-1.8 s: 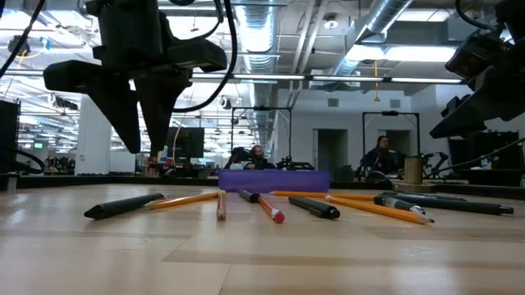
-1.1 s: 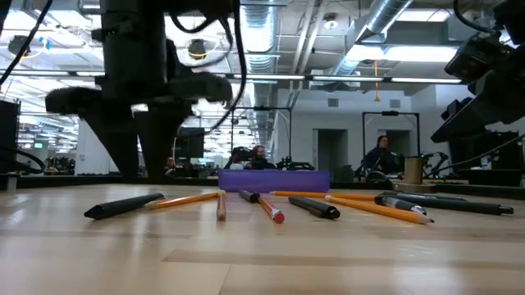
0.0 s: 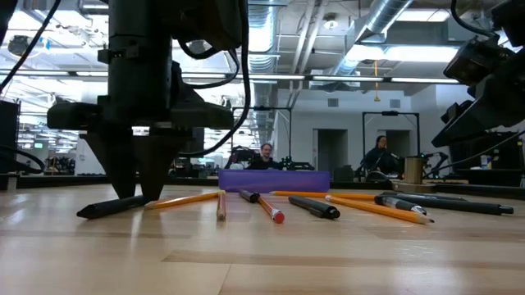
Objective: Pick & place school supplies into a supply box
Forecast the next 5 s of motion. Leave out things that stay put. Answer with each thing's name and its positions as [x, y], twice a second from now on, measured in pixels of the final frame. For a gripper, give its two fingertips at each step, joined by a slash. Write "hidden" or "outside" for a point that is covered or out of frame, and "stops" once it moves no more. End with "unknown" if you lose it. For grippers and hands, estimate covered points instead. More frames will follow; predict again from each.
black marker pen: [120, 206] [107, 205] [105, 180] [168, 135] [240, 124] [262, 149] hidden hidden hidden hidden hidden
robot's left gripper: [125, 210]/[144, 214] [130, 214]/[133, 215] [133, 194]/[135, 195] [193, 130]/[194, 131] [264, 120]/[265, 120] [275, 157]/[275, 157] [276, 158]/[278, 161] [286, 118]/[290, 118] [293, 50]/[296, 43] [248, 61]/[247, 53] [235, 67]/[232, 59]
robot's right gripper: [447, 137]/[435, 145] [447, 137]/[435, 145] [447, 137]/[435, 145] [447, 136]/[434, 144] [447, 136]/[435, 145] [447, 137]/[435, 145] [447, 137]/[435, 145] [437, 137]/[430, 146] [424, 149]/[424, 156] [415, 142]/[417, 148] [399, 141]/[403, 144]

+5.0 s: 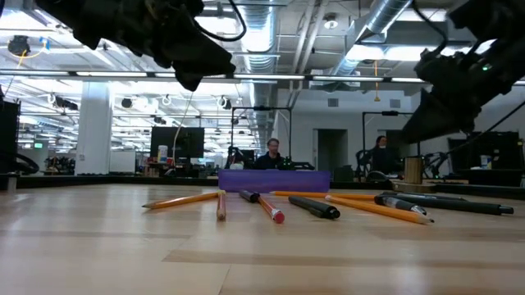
black pen: [431, 197] [431, 197] [431, 197] [431, 197] [431, 197] [436, 197] [440, 197] [446, 198] [427, 177] [359, 153] [306, 143]
robot's left gripper: [235, 67]/[232, 59] [234, 64]/[230, 56] [233, 60]/[230, 50] [207, 65]/[205, 59] [170, 58]/[164, 51] [173, 54]/[168, 49] [172, 59]/[167, 53] stops
robot's right gripper: [399, 141]/[403, 144] [396, 147]/[401, 154] [409, 171]/[419, 173] [406, 169]/[419, 173] [420, 175]/[431, 176] [413, 176]/[426, 178] [427, 202]/[438, 200] [430, 206]/[437, 204] [418, 186]/[418, 186] [343, 138]/[343, 138] [282, 148]/[283, 148]

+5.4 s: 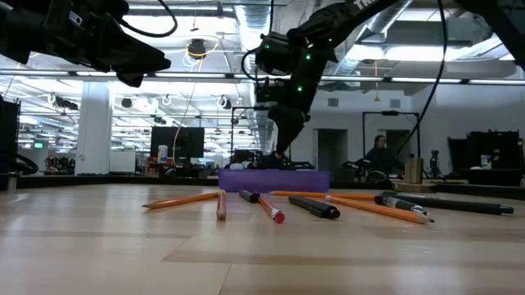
black and silver pen: [410, 197] [410, 197] [410, 197] [410, 197] [410, 197] [410, 197] [410, 197] [412, 197] [402, 186] [344, 154] hidden
robot's left gripper: [171, 62]/[166, 56] [171, 64]/[165, 58] [176, 78]/[174, 77] [175, 83]/[172, 78] [174, 84]/[172, 79] [174, 85]/[171, 81] [172, 89]/[170, 85] [172, 89]/[170, 85] [170, 94]/[168, 90] stops
robot's right gripper: [278, 153]/[279, 152] [302, 143]/[305, 142] [369, 123]/[374, 124] [395, 160]/[401, 159] [392, 173]/[398, 172] [383, 177]/[394, 175] [388, 190]/[400, 189] [394, 204]/[406, 204] [396, 201]/[397, 201] [325, 138]/[325, 138] [269, 154]/[270, 153]

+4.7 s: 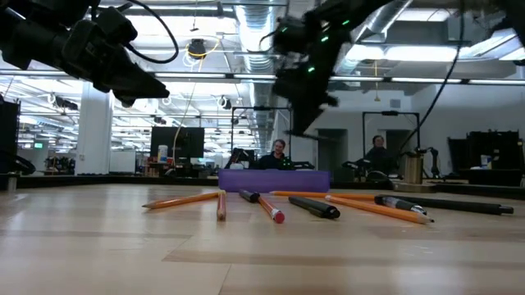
robot's left gripper: [170, 93]/[166, 89] [169, 93]/[165, 89] [167, 92]/[162, 88] [182, 95]/[175, 93] [228, 125]/[219, 128] [250, 163]/[239, 167] [255, 165]/[243, 170] [257, 174]/[245, 179] [251, 190]/[238, 195] [251, 198]/[238, 202] [251, 199]/[238, 203]
robot's right gripper: [293, 137]/[293, 137] [270, 155]/[274, 154] [316, 107]/[321, 109] [389, 114]/[393, 118] [422, 154]/[421, 154] [442, 153]/[436, 154] [447, 150]/[440, 151] stops

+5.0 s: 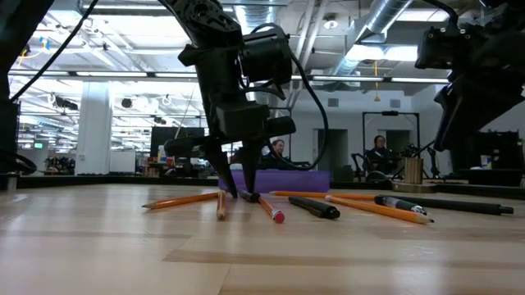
black pen: [249, 196] [249, 196] [249, 196] [241, 190] [233, 184] [255, 144] [269, 120] [271, 127] [272, 145] hidden hidden
robot's left gripper: [251, 199]/[238, 203] [244, 201]/[242, 201] [245, 199]/[242, 200] [243, 193]/[240, 193] [225, 184]/[223, 185] [261, 123]/[259, 124] [267, 124]/[267, 125] [266, 129]/[266, 129] [268, 154]/[268, 154] [271, 153]/[270, 154] [275, 122]/[273, 119]
robot's right gripper: [445, 148]/[438, 150] [444, 147]/[437, 149] [443, 146]/[436, 149] [441, 145]/[435, 147] [441, 145]/[435, 147] [441, 145]/[435, 147] [435, 142]/[429, 145] [433, 141]/[429, 144] stops

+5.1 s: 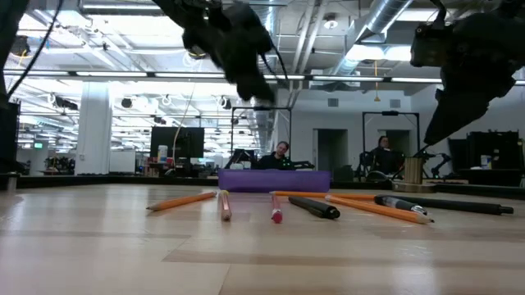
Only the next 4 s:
robot's left gripper: [276, 99]/[274, 94] [245, 16]/[240, 5] [180, 32]/[173, 24] [159, 57]/[150, 51] [152, 63]/[141, 56] [152, 65]/[141, 58] stops
robot's right gripper: [430, 138]/[429, 144] [431, 137]/[433, 145] [410, 134]/[414, 141] [403, 115]/[407, 125] [400, 140]/[404, 149] [401, 159]/[406, 164] [426, 168]/[429, 170] [429, 182]/[431, 183] [422, 182]/[425, 182]

